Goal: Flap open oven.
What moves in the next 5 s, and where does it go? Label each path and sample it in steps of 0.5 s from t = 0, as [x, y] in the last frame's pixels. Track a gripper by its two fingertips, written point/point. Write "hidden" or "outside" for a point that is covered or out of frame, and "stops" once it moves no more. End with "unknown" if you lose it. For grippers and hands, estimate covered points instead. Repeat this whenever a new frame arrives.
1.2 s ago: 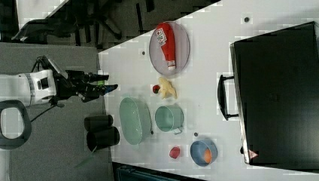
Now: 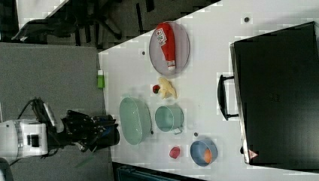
oven door with black handle: [236, 99] [236, 99] [236, 99] [236, 99] [236, 99] [236, 99] [231, 98] [225, 97] stops
black robot gripper: [116, 120]/[118, 125] [148, 117]/[152, 120] [181, 113]/[186, 116] [200, 109]/[205, 112] [216, 106]/[221, 108] [232, 103]/[236, 104] [225, 101]/[228, 102] [216, 99]/[218, 100] stops

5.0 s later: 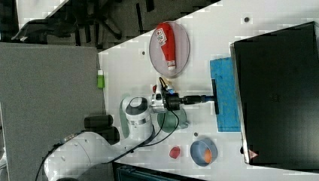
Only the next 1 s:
black robot gripper: [214, 98]/[216, 99] [164, 90]/[167, 93] [126, 83]/[129, 89]

